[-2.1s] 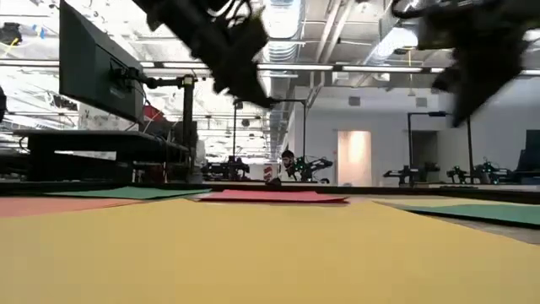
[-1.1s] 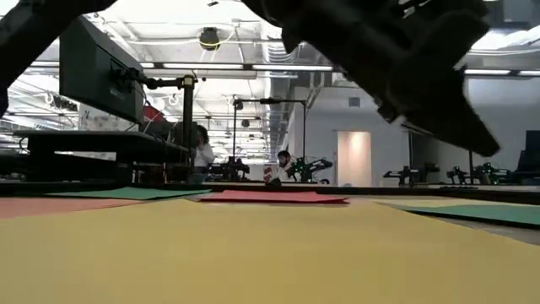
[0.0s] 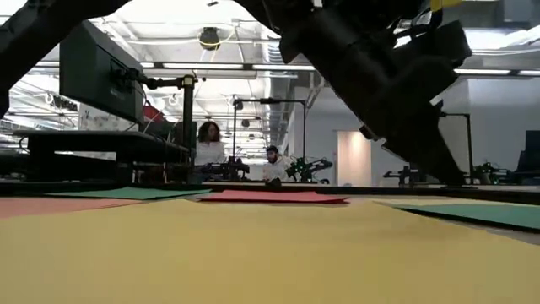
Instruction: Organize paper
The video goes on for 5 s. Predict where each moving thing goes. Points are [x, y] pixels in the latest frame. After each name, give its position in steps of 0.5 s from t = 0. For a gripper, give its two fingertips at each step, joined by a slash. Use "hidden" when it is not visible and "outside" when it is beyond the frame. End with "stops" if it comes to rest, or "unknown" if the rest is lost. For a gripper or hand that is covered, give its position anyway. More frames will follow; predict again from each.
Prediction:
green paper sheet: [489, 214] [484, 214] [481, 215] [481, 215] [481, 215] [481, 215] [481, 214] [479, 213] [476, 209] [477, 204] [489, 191]
left gripper: [464, 187]/[458, 185] [444, 193]/[438, 190] [409, 167]/[405, 165] [375, 143]/[342, 141] [373, 144]/[314, 139] [384, 156]/[321, 149] [375, 183]/[312, 169] [370, 200]/[306, 181] [377, 203]/[312, 185] [395, 207]/[325, 193] [403, 209]/[329, 194]

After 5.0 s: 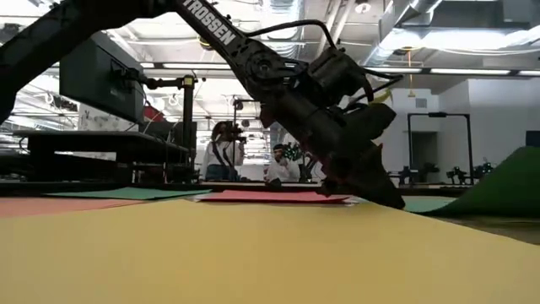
green paper sheet: [489, 191] [488, 168] [482, 146] [462, 114] [419, 86] [367, 64] [326, 78] [285, 92] [257, 94] [239, 86] [194, 94]
left gripper: [403, 209]/[329, 194] [407, 201]/[333, 189] [411, 146]/[341, 141] [370, 36]/[314, 36] outside [291, 45]/[241, 39] [272, 54]/[233, 50] [254, 64]/[224, 61] [234, 67]/[216, 65] [213, 66]/[208, 64] [196, 56]/[192, 54]
right gripper: outside outside outside [503, 71]/[506, 68] [418, 3]/[421, 1] outside outside [272, 38]/[274, 35] [264, 29]/[266, 27] [251, 15]/[253, 13] [211, 63]/[213, 59]

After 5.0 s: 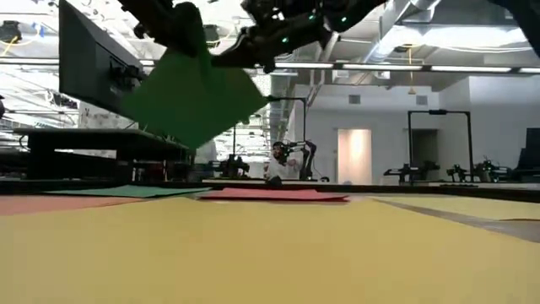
green paper sheet: [194, 94] [164, 84] [154, 91] [172, 120] [189, 149] [226, 181] [233, 194] stops
left gripper: [196, 56]/[192, 54] [174, 49]/[170, 46] [166, 52]/[163, 50] [159, 73]/[151, 70] [151, 93]/[140, 90] [166, 111]/[156, 108] [199, 138]/[186, 134] [217, 162]/[190, 156] [224, 161]/[189, 156] [230, 161]/[190, 157] [225, 168]/[186, 164]
right gripper: [211, 63]/[213, 59] [198, 104]/[201, 101] [230, 67]/[234, 63] [253, 81]/[254, 78] [275, 96]/[275, 92] [290, 133]/[288, 130] [302, 167]/[297, 163] [322, 174]/[305, 172] [336, 165]/[313, 161] [333, 144]/[342, 130] [312, 163]/[308, 156]

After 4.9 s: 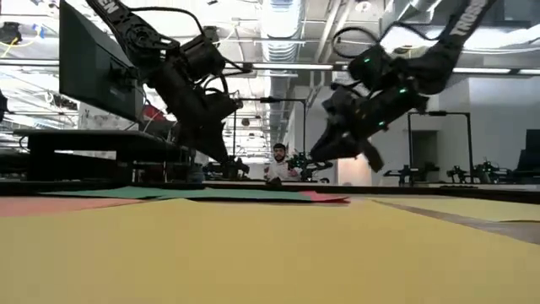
green paper sheet: [233, 194] [233, 194] [238, 194] [236, 190] [238, 191] [243, 190] [245, 170] [243, 136] [245, 107] stops
left gripper: [227, 164]/[187, 160] [217, 185]/[180, 177] [228, 195]/[191, 183] [228, 196]/[191, 183] [228, 196]/[191, 183] [228, 196]/[191, 183] [227, 171]/[190, 168] [228, 118]/[195, 126] [234, 83]/[211, 79] [232, 61]/[222, 68] [231, 95]/[226, 94]
right gripper: [312, 158]/[310, 152] [310, 184]/[299, 171] [321, 195]/[310, 183] [316, 193]/[304, 178] [311, 186]/[297, 174] [302, 181]/[290, 173] [288, 161]/[289, 156] [278, 120]/[280, 116] [273, 87]/[275, 84] stops

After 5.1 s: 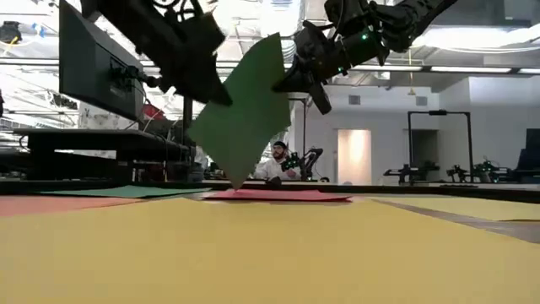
green paper sheet: [241, 111] [237, 109] [230, 105] [216, 112] [175, 118] [165, 138] [159, 146] [150, 153] [138, 156] [124, 155] [121, 155]
left gripper: [231, 105]/[226, 101] [215, 113]/[211, 110] [194, 96]/[190, 93] [178, 87]/[175, 84] [158, 80]/[154, 78] [121, 102]/[118, 100] [102, 127]/[99, 124] [95, 138]/[91, 135] [76, 149]/[73, 146] [58, 147]/[54, 144] [59, 145]/[55, 142]
right gripper: [272, 89]/[274, 86] [262, 75]/[264, 72] [260, 81]/[262, 77] [254, 107]/[256, 103] [224, 111]/[225, 108] [219, 143]/[221, 139] [226, 149]/[226, 141] [244, 152]/[239, 145] [253, 152]/[248, 148] stops

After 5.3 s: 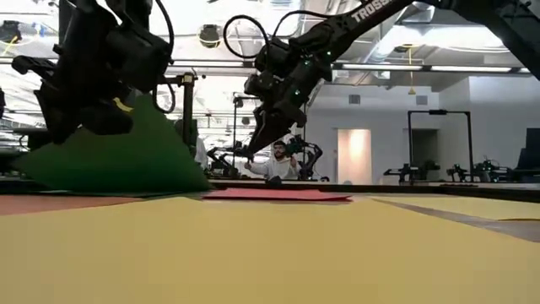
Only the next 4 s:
green paper sheet: [119, 155] [118, 170] [118, 180] [118, 188] stops
left gripper: [59, 144]/[56, 141] [77, 155]/[73, 152] [90, 165]/[85, 162] [100, 176]/[97, 171] [117, 187]/[115, 182] [118, 194]/[117, 186] [125, 196]/[123, 188] [132, 197]/[128, 190] [124, 189]/[122, 184]

